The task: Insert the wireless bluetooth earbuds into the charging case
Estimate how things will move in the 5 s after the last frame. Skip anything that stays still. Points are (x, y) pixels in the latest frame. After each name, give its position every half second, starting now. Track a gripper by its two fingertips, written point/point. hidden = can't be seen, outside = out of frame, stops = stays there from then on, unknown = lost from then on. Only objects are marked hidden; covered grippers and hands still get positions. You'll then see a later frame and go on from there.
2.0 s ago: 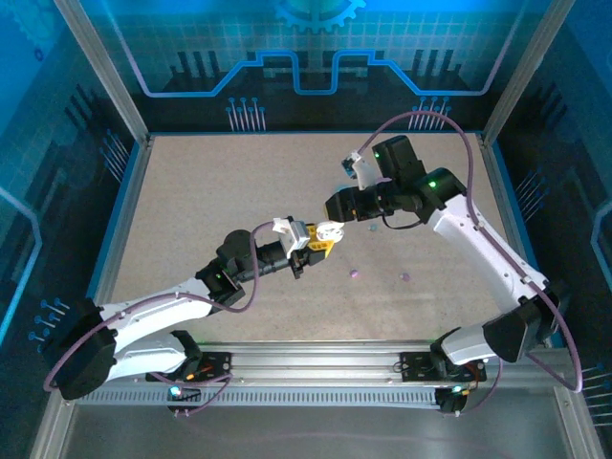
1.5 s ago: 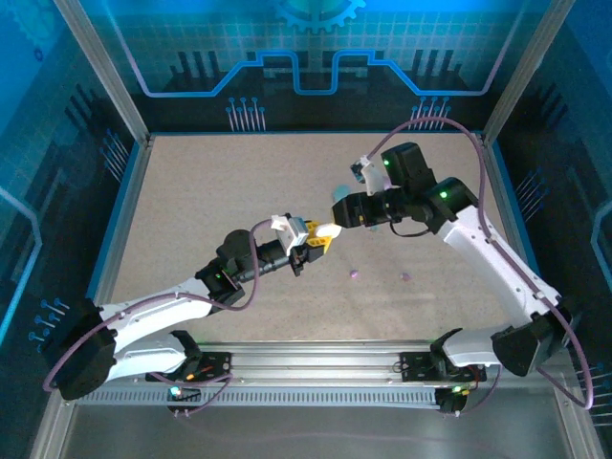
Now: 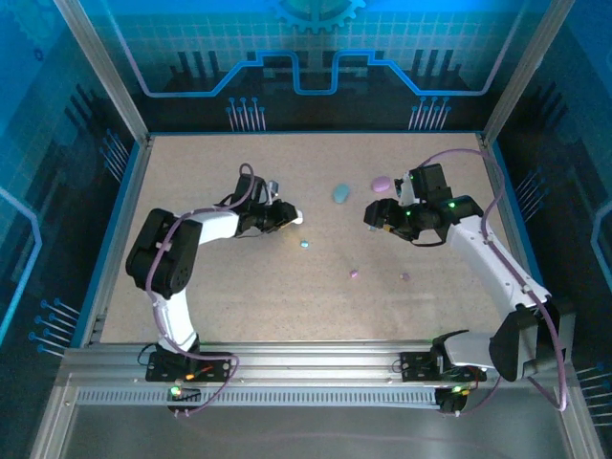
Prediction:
teal charging case: (341, 193) (341, 193) (341, 193) (341, 193) (343, 195) (345, 198) (347, 201) (348, 201) (350, 202) (351, 202) hidden
robot's left gripper: (292, 219)/(296, 216) (290, 226)/(297, 221) (274, 224)/(289, 218) (259, 210)/(275, 205) (247, 205)/(264, 204) stops
robot's right gripper: (367, 219)/(385, 227) (364, 222)/(381, 230) (361, 218)/(378, 226) (346, 196)/(364, 200) (336, 182)/(353, 182) (338, 189)/(353, 188) (336, 196)/(356, 195) (340, 206)/(359, 205) (341, 204)/(359, 202) (341, 204)/(356, 202) (344, 211)/(355, 208)

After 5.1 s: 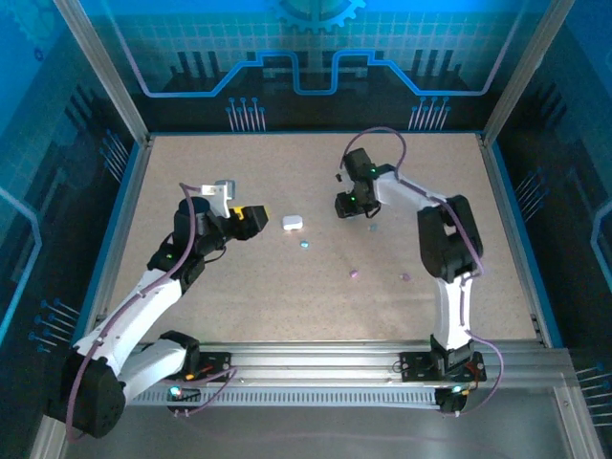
teal charging case: hidden (330, 205) (329, 214) (328, 216) (327, 217) (325, 213) (325, 210) (323, 209) (319, 210) (319, 218) (318, 220)
robot's left gripper: (249, 209)/(266, 208) (267, 200)/(281, 200) (313, 208)/(325, 212) (325, 213)/(332, 215) (321, 213)/(324, 212) (321, 210)/(323, 208) (320, 209)/(322, 206) (319, 208)/(322, 205) (316, 213)/(322, 226) (316, 218)/(321, 236) (316, 218)/(321, 236)
robot's right gripper: (342, 212)/(353, 209) (326, 213)/(334, 201) (324, 222)/(330, 208) (323, 223)/(329, 209) (332, 226)/(344, 201) (328, 226)/(335, 205) (327, 223)/(334, 203) (328, 218)/(332, 205) (326, 220)/(326, 207) (327, 228)/(325, 216) (327, 229)/(325, 216)

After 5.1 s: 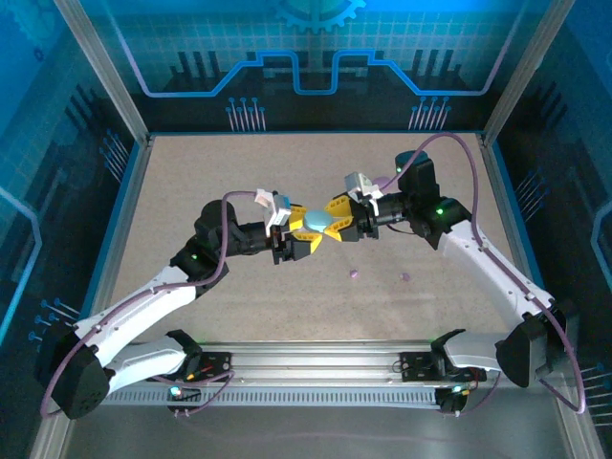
robot's left gripper: (316, 218)/(321, 236) (316, 216)/(322, 235) (317, 220)/(321, 232) (317, 221)/(320, 233) (318, 225)/(321, 237) (320, 226)/(323, 238) (320, 224)/(324, 241) (321, 225)/(326, 244) (322, 226)/(326, 242) (323, 229)/(325, 241) (321, 231)/(324, 243)
robot's right gripper: (327, 228)/(325, 216) (326, 229)/(324, 216) (326, 230)/(324, 216) (326, 227)/(326, 210) (326, 216)/(328, 200) (323, 217)/(324, 207) (322, 216)/(322, 211) (321, 216)/(321, 212) (320, 216)/(321, 212) (320, 218)/(321, 211) (321, 213)/(324, 195)

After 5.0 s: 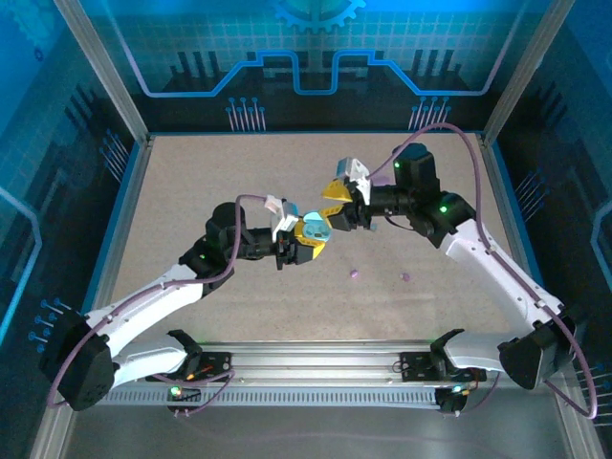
teal charging case: (316, 228) (307, 225) (305, 222) stops
teal earbud: (373, 228) (373, 228) (373, 228) (373, 228) (372, 228) (367, 227) (362, 229) (356, 232) stops
robot's left gripper: (321, 231)/(324, 243) (310, 228)/(316, 239) (309, 225)/(314, 236) stops
robot's right gripper: (321, 213)/(324, 196) (365, 179)/(379, 172) (377, 223)/(389, 227) (372, 220)/(383, 224) (368, 224)/(378, 227) (362, 222)/(372, 225) (357, 224)/(366, 226) (348, 224)/(356, 226) (346, 224)/(355, 225) (347, 229)/(355, 228) (347, 233)/(354, 232)

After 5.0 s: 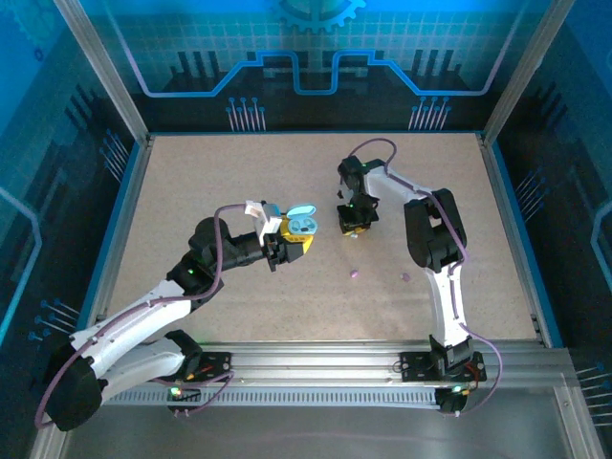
teal charging case: (302, 221) (302, 221) (297, 216) (293, 211) (291, 209) (296, 209) (299, 210) (301, 211) stops
teal earbud: (354, 235) (354, 235) (342, 223) (331, 211) (323, 205) (320, 208) (317, 212) (315, 214) stops
robot's left gripper: (306, 224)/(312, 235) (306, 224)/(312, 236) (299, 221)/(305, 232) (289, 213)/(297, 222) (299, 214)/(306, 225) (300, 211)/(307, 221) (302, 211)/(309, 222) (306, 213)/(312, 224) stops
robot's right gripper: (347, 233)/(354, 232) (348, 233)/(353, 232) (337, 210)/(341, 212) (326, 194)/(328, 196) (318, 197)/(319, 200) (317, 200)/(318, 202) (315, 203)/(316, 206) (312, 208)/(314, 209) stops

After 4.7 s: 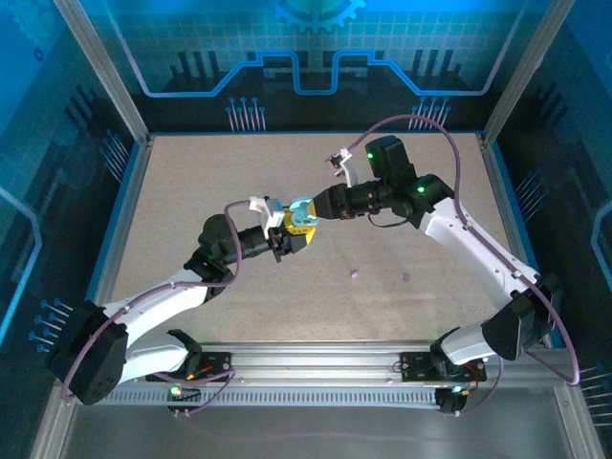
teal charging case: (303, 214) (303, 214) (285, 213) (274, 213) stops
teal earbud: (312, 217) (312, 218) (293, 215) (281, 214) stops
robot's left gripper: (308, 215)/(314, 227) (308, 215)/(314, 227) (291, 212)/(299, 223) (277, 213)/(286, 224) stops
robot's right gripper: (309, 211)/(314, 211) (311, 210)/(318, 209) (351, 191)/(362, 193) (313, 235)/(324, 237) (298, 239)/(310, 237) (300, 243)/(311, 239) (323, 249)/(334, 243) (313, 237)/(325, 236) (308, 242)/(319, 243) (304, 241)/(314, 242) (293, 239)/(303, 239)

